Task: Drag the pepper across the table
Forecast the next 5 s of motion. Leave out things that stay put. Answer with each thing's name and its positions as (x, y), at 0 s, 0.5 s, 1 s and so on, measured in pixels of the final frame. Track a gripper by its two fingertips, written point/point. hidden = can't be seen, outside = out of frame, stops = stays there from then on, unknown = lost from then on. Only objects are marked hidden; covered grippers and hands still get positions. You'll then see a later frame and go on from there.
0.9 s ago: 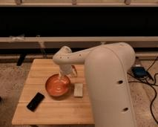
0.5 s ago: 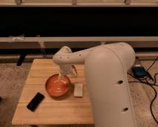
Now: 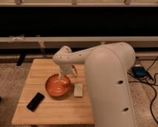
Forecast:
robot's right gripper: (60, 80)/(75, 75) (60, 80)/(75, 76) (60, 80)/(75, 76) (61, 77)/(75, 73) (65, 67)/(78, 64) (66, 64)/(79, 62) (67, 65)/(79, 62) (66, 67)/(78, 64) (69, 68)/(75, 66) (72, 68)/(73, 68) (73, 68)/(74, 68)

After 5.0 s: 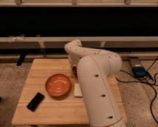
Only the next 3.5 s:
dark red pepper: (76, 72) (74, 72) (69, 73) (65, 73) (62, 73) (57, 73) (53, 73) (49, 72)
robot's right gripper: (73, 68)/(74, 68) (70, 68)/(71, 68) (65, 68)/(66, 68) (60, 69)/(61, 69) (56, 69)/(57, 69) (51, 69)/(52, 69) (44, 72)/(49, 67) (37, 74)/(45, 64)

